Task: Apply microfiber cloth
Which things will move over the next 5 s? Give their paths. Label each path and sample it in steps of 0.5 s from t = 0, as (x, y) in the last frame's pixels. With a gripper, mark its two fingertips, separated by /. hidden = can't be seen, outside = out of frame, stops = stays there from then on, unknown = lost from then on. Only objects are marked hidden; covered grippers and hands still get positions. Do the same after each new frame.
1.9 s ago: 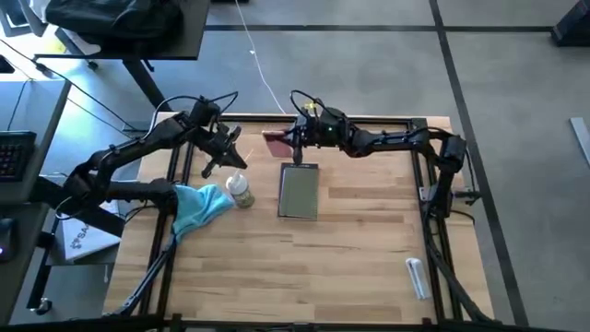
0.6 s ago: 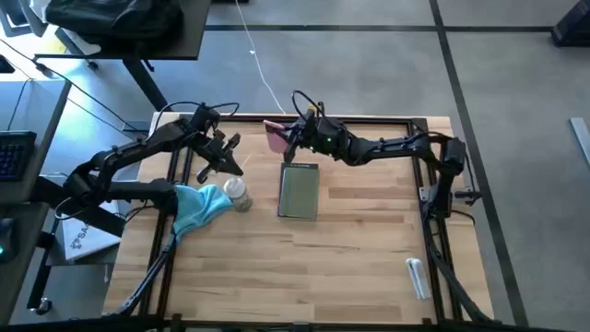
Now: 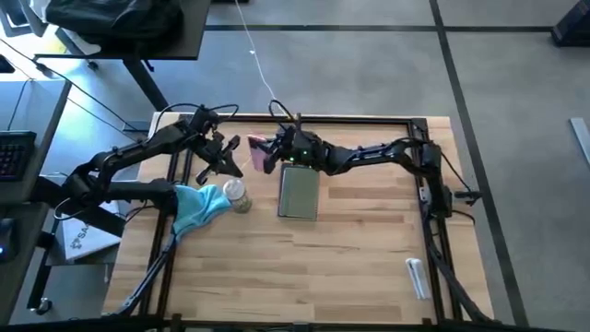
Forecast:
pink-cased smartphone: (260, 153) (266, 164) (265, 162) (264, 161) (262, 160) (260, 159) (260, 160) (259, 145) (256, 164) (257, 172) (256, 162)
left gripper: (243, 175)/(241, 177) (245, 176)/(242, 178) (239, 179)/(236, 181) (237, 183)/(233, 185) stops
right gripper: (257, 144)/(257, 148) (264, 156)/(264, 160) (262, 153)/(262, 158) (260, 153)/(260, 157) (259, 152)/(259, 157) (257, 150)/(257, 155) (257, 151)/(257, 156) (256, 136)/(256, 141) (254, 156)/(254, 160) (254, 163)/(254, 168) (253, 154)/(253, 159)

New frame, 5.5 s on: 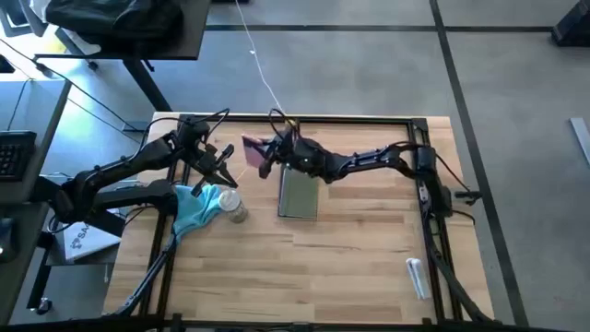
pink-cased smartphone: (255, 152) (251, 165) (267, 136) (257, 150) (252, 170) (251, 171) (251, 173) (251, 169) (251, 165) (247, 158) (244, 151)
left gripper: (238, 186)/(234, 188) (238, 186)/(234, 188) (240, 171)/(236, 172) (237, 154)/(232, 159) (243, 125)/(239, 135) (250, 145)/(245, 154) (254, 153)/(249, 160) (254, 147)/(248, 154) (253, 140)/(248, 147) (252, 136)/(248, 142) (251, 133)/(249, 138)
right gripper: (253, 145)/(253, 149) (249, 158)/(249, 162) (261, 153)/(259, 148) (251, 172)/(251, 168) (244, 191)/(245, 187) (244, 192)/(245, 188) (243, 194)/(244, 190) (244, 190)/(245, 185) (245, 186)/(246, 181) (248, 186)/(248, 179) (250, 186)/(250, 178)

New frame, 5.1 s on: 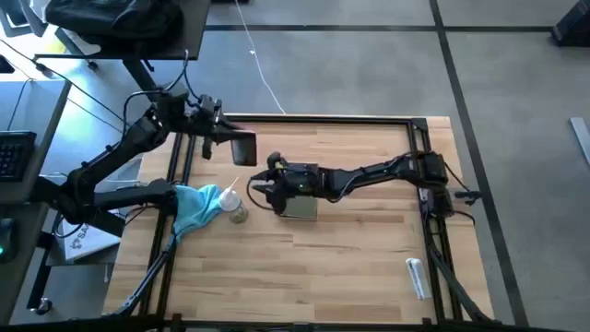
right gripper: (251, 186)/(251, 178) (244, 181)/(247, 174) (239, 187)/(241, 183) (237, 177)/(239, 173) (230, 178)/(230, 174) (223, 186)/(224, 183) (224, 187)/(225, 183) (228, 184)/(229, 181) (236, 185)/(237, 182) (235, 186)/(236, 184) (231, 183)/(232, 180)

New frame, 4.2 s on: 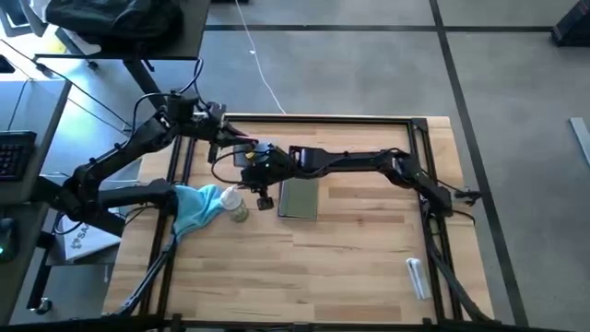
left gripper: (254, 138)/(252, 143) (253, 137)/(251, 142) (252, 136)/(250, 141) (254, 134)/(252, 139) (254, 135)/(252, 140) (254, 138)/(252, 143) (254, 138)/(252, 143) (254, 137)/(252, 142) (253, 144)/(251, 149) (251, 149)/(248, 153) (245, 147)/(242, 151)
right gripper: (237, 188)/(238, 185) (233, 185)/(234, 182) (230, 182)/(230, 180) stops

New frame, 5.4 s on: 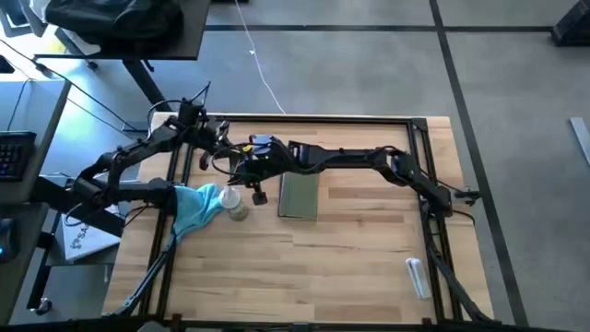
pink-cased smartphone: (242, 163) (251, 153) (245, 144) (239, 140) (239, 152) (237, 154) (234, 152) (233, 151) (232, 149) (230, 147) (235, 146)
left gripper: (245, 150)/(242, 155) (254, 137)/(251, 142) (246, 128)/(244, 133) (240, 123)/(238, 128) (240, 135)/(238, 140) (238, 137)/(236, 142) (236, 135)/(234, 140) (235, 134)/(233, 139) (233, 132)/(231, 137) (229, 130)/(227, 135) (234, 129)/(232, 134)
right gripper: (227, 184)/(228, 182) (227, 184)/(228, 182) (227, 184)/(228, 182) (228, 184)/(229, 182) (230, 186)/(231, 183) (228, 181)/(228, 178) (224, 180)/(225, 177) (223, 185)/(223, 183) (224, 185)/(225, 183) (230, 183)/(231, 180) (256, 174)/(256, 169)

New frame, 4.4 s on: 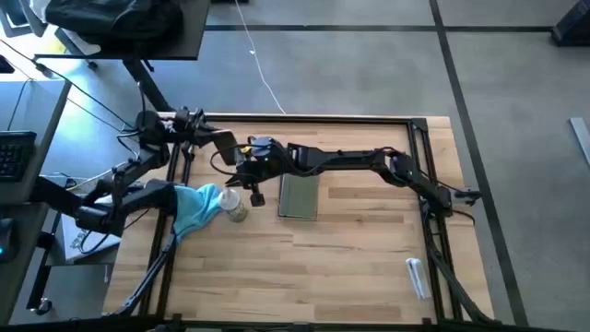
pink-cased smartphone: (229, 148) (234, 146) (239, 145) (229, 158) (208, 181) (174, 207) (171, 208) (170, 207) (174, 205) (187, 202) (195, 201)
clear bottle with white cap: (232, 205) (232, 205) (232, 205) (232, 205) (232, 205) (232, 204) (235, 191) (240, 171) (242, 167) stops
left gripper: (228, 130)/(226, 136) (233, 129)/(231, 134) (238, 128)/(237, 133) (227, 142)/(225, 147) (206, 167)/(202, 172) (169, 191)/(166, 195) (166, 194)/(163, 199) (165, 196)/(161, 200) (169, 193)/(165, 197) (181, 188)/(178, 193) (192, 186)/(189, 191)
right gripper: (225, 185)/(226, 183) (251, 176)/(251, 171) (276, 166)/(277, 160) (284, 180)/(283, 172) (278, 208)/(277, 198) (244, 223)/(247, 215) (229, 211)/(234, 199) (233, 193)/(238, 181) (233, 199)/(240, 185) (229, 202)/(234, 188) (223, 202)/(228, 190)

